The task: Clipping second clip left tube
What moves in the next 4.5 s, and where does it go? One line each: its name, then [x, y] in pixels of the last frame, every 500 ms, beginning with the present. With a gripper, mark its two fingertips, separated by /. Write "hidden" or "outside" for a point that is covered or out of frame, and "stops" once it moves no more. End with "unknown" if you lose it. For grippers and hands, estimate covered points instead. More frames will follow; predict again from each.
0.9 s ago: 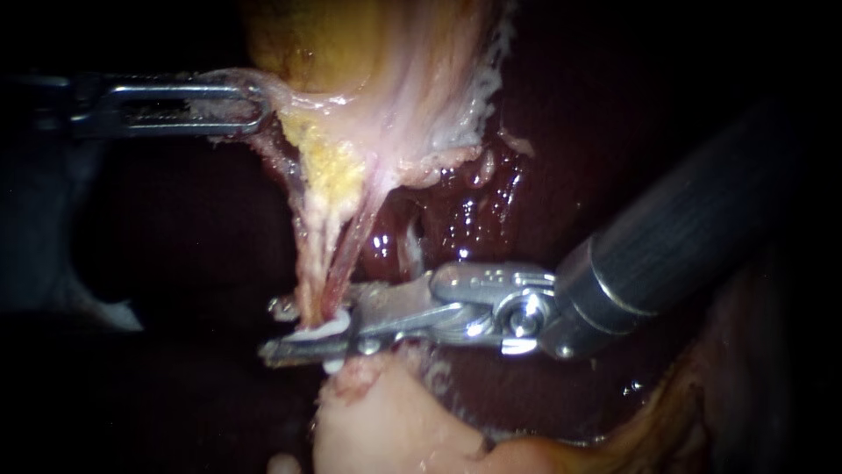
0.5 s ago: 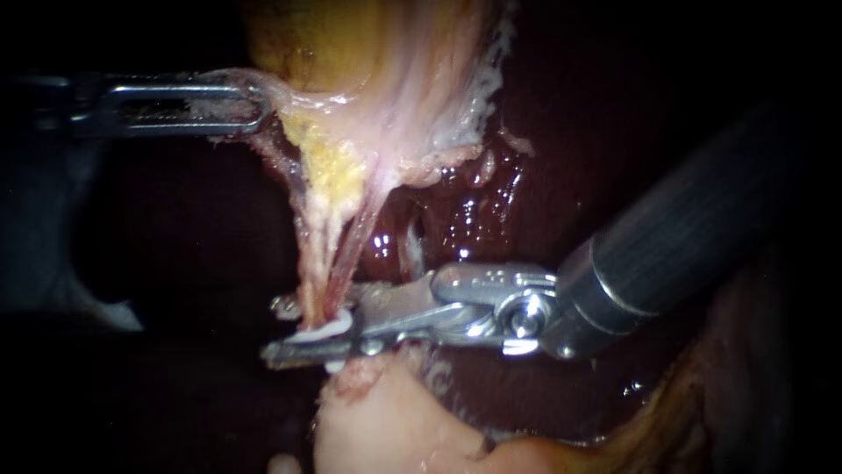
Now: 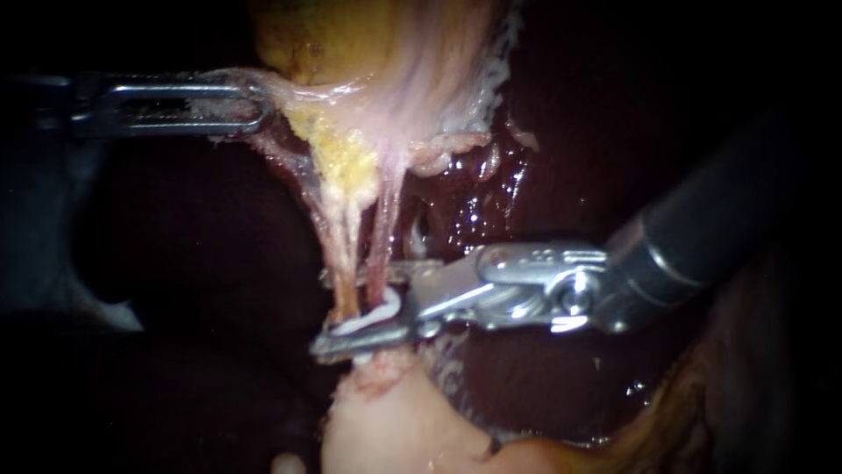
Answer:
white surgical clip: [368, 305] [441, 292] [474, 287] [449, 294] [424, 301] [391, 311] [351, 332] [332, 369] [328, 376] [322, 365]
yellowish duct tube: [342, 271] [342, 275] [342, 278] [342, 278] [342, 278] [341, 278] [339, 278] [332, 294] stops
reddish artery tube: [383, 253] [390, 255] [395, 257] [396, 257] [397, 257] [391, 257] [389, 258] [389, 268] stops
closed white clip: [347, 346] [346, 344] [345, 342] [344, 342] [343, 341] [339, 341] [336, 341] [325, 364] [321, 370] [317, 365]
right gripper: [322, 276]/[312, 350] [392, 263]/[387, 342] [425, 259]/[421, 339] [401, 267]/[396, 344] [378, 276]/[371, 348] [348, 286]/[339, 357] [310, 306]/[300, 375] [287, 341]/[278, 414] [279, 353]/[273, 418] [274, 354]/[268, 391]

